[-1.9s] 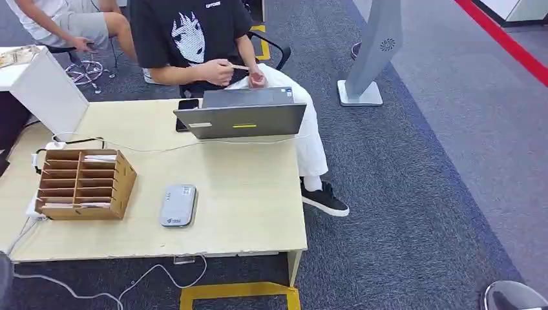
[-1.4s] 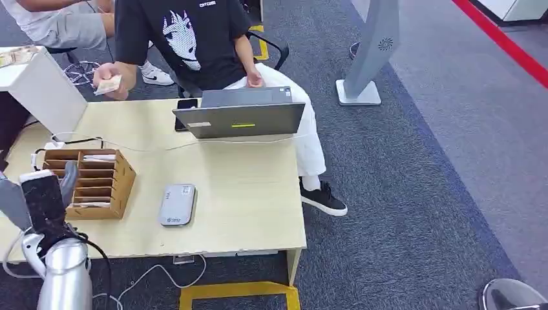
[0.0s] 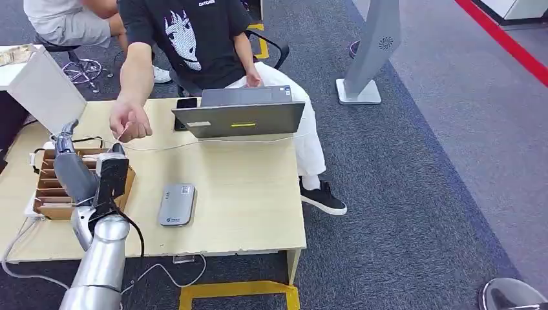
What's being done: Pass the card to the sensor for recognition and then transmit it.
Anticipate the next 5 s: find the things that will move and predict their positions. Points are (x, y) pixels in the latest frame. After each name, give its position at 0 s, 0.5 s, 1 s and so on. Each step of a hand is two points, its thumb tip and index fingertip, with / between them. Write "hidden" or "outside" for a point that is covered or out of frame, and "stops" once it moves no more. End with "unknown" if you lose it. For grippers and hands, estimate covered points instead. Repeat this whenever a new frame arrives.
tan printed card: (122, 134) (86, 146) (90, 149) (136, 178) (162, 197) (156, 202) (127, 181) (84, 142) (114, 136) (144, 131) (174, 125)
left robot hand: (117, 145)/(75, 122) (89, 147)/(75, 144) (93, 153)/(80, 149) (137, 181)/(127, 175) (161, 198)/(153, 193) (156, 202)/(148, 198) (129, 183)/(119, 177) (86, 147)/(74, 137) (80, 148)/(55, 132) (74, 148)/(36, 127) (68, 149)/(17, 122)
human hand (black shirt) on the left: (128, 124)/(119, 138) (114, 121)/(122, 135) (176, 122)/(175, 128) (179, 124)/(179, 130) (181, 126)/(182, 131) (182, 127)/(184, 133) (166, 124)/(164, 133) (139, 119)/(129, 131) (148, 121)/(140, 132) (156, 124)/(151, 132) (165, 126)/(162, 133)
human hand (black shirt) on the right: (250, 81)/(255, 87) (250, 81)/(255, 87) (250, 82)/(256, 87) (255, 85)/(264, 88) (257, 86)/(266, 89) (254, 86)/(262, 90) stops

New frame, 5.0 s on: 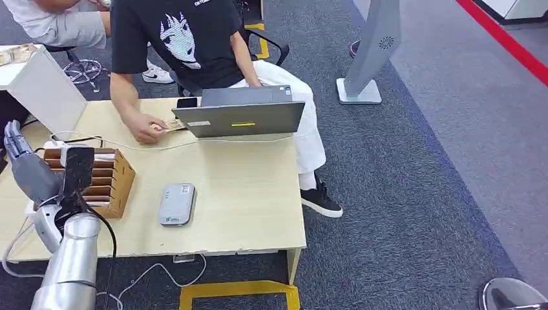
left robot hand: (68, 149)/(17, 122) (107, 175)/(71, 133) (123, 191)/(94, 141) (95, 233)/(71, 179) (59, 261)/(29, 225) (59, 249)/(17, 224) (95, 222)/(55, 184) (118, 215)/(86, 176) (127, 219)/(98, 179) (121, 225)/(95, 183) (95, 232)/(72, 186)
human hand (white shirt): outside outside outside outside outside (87, 26)/(91, 33) (85, 52)/(89, 60) (80, 56)/(83, 65) (79, 56)/(82, 66) (77, 57)/(80, 66) (75, 57)/(77, 67)

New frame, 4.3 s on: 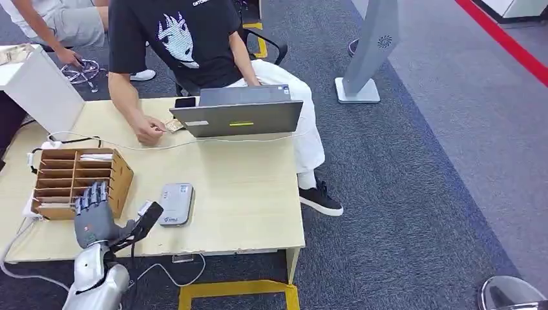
left robot hand: (132, 222)/(104, 182) (106, 229)/(81, 185) (80, 237)/(58, 188) (59, 241)/(39, 190) (60, 229)/(35, 183) (86, 222)/(61, 177) (94, 218)/(70, 174) (102, 214)/(80, 170) (110, 211)/(90, 167) (101, 216)/(79, 172) (92, 222)/(67, 177)
human hand (white shirt): (78, 57)/(81, 66) (76, 57)/(78, 67) (74, 58)/(75, 67) (72, 58)/(73, 67) (71, 56)/(72, 64) (68, 57)/(67, 67) outside outside outside outside outside

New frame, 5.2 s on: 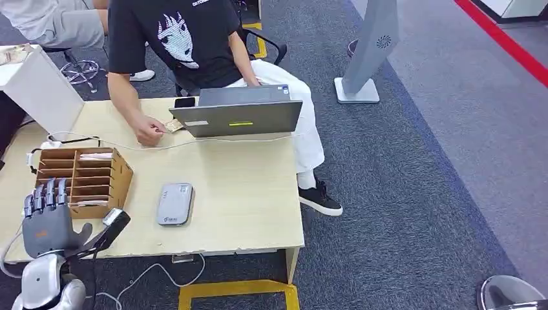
wooden slotted organizer: (84, 184) (84, 184) (84, 184) (84, 184) (84, 184) (84, 184) (84, 184) (80, 188) (75, 192) (70, 196) (75, 192)
left robot hand: (88, 224)/(63, 179) (87, 227)/(65, 181) (86, 230)/(67, 184) (86, 231)/(68, 185) (86, 227)/(68, 182) (90, 224)/(72, 178) (101, 220)/(83, 174) (102, 216)/(86, 179) (99, 211)/(88, 186) (97, 206)/(89, 194) (69, 172)/(63, 161)

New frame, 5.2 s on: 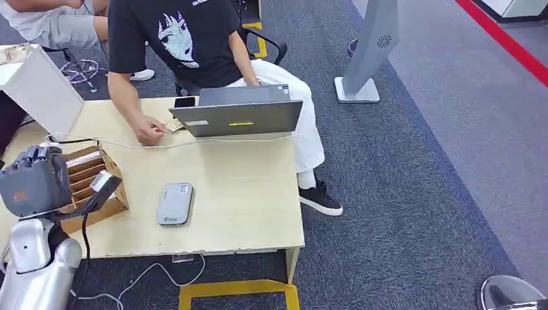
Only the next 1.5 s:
white card: hidden (37, 131) (51, 114) (66, 97)
left robot hand: (58, 158)/(53, 148) (36, 131)/(32, 122) (50, 117)/(44, 108) (63, 103)/(57, 94)
human hand (black shirt) on the left: (167, 130)/(162, 134) (98, 108)/(90, 120) (86, 99)/(78, 108) (73, 89)/(67, 97)

